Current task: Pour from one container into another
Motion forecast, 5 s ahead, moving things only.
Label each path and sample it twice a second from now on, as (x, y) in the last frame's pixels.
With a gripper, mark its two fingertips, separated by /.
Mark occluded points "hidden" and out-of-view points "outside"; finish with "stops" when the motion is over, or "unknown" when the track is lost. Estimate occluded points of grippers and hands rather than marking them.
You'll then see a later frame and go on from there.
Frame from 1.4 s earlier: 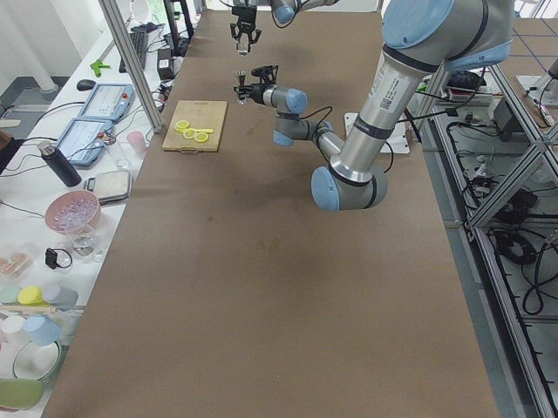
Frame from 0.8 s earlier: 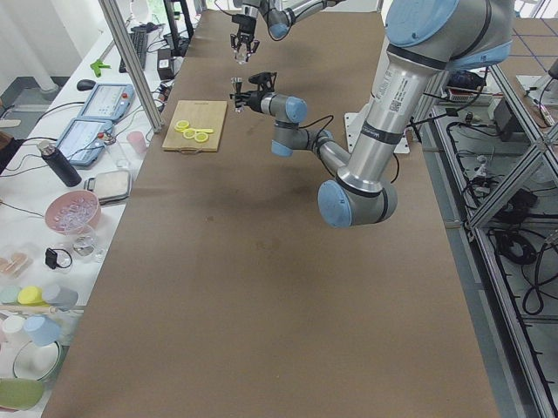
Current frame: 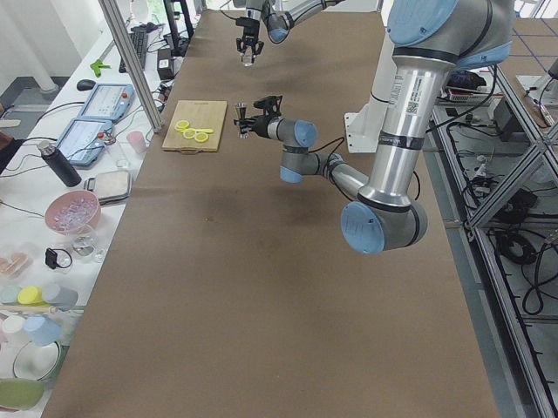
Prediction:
steel jigger: (242, 120) (237, 125) (231, 130) (225, 135) (239, 148) (253, 161) (264, 171) (268, 175) (270, 176) stops
small clear glass: (248, 58) (252, 61) (257, 64) (262, 67) (265, 69) (268, 71) stops
robot's left gripper: (236, 121)/(240, 120) (234, 129)/(237, 127) (225, 136)/(228, 133) (221, 144)/(223, 140) (225, 153)/(226, 149) (242, 167)/(241, 162) (258, 176)/(258, 172) (262, 180)/(261, 175) stops
robot's right gripper: (253, 66)/(245, 65) (261, 65)/(253, 64) (266, 71)/(258, 69) (269, 77)/(261, 75) (271, 78)/(263, 76) (275, 78)/(266, 77) (275, 79)/(266, 78) (274, 80)/(266, 78) (275, 79)/(264, 77) stops

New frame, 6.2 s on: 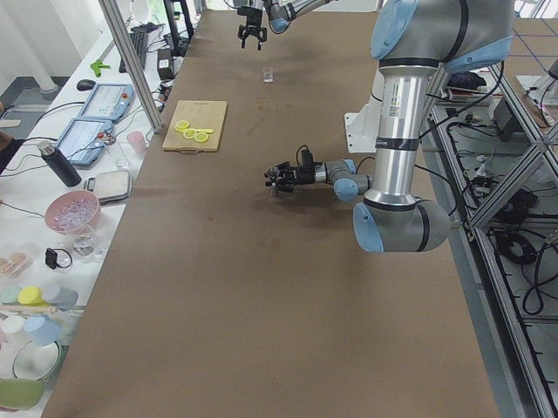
robot's left gripper: (266, 183)/(265, 176) (268, 184)/(267, 173) (274, 181)/(273, 165) (281, 180)/(281, 163) (283, 181)/(283, 164) (283, 180)/(284, 163) (282, 160)/(283, 142) (267, 139)/(267, 122) (229, 132)/(232, 119) (201, 166)/(210, 153) (214, 201)/(222, 183)
robot's right gripper: (262, 54)/(247, 52) (254, 54)/(241, 51) (248, 50)/(241, 46) (248, 40)/(243, 33) (251, 38)/(247, 30) (252, 33)/(249, 25) (267, 19)/(267, 12) (283, 13)/(284, 6) (278, 12)/(281, 5) stops

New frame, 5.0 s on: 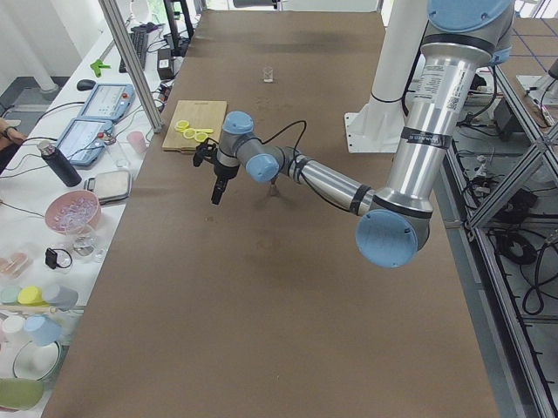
robot's left gripper: (212, 198)/(220, 181) (231, 234)/(238, 213) (244, 265)/(248, 239) (250, 290)/(257, 261) (256, 300)/(261, 270) (255, 295)/(260, 266) (260, 291)/(263, 261) stops

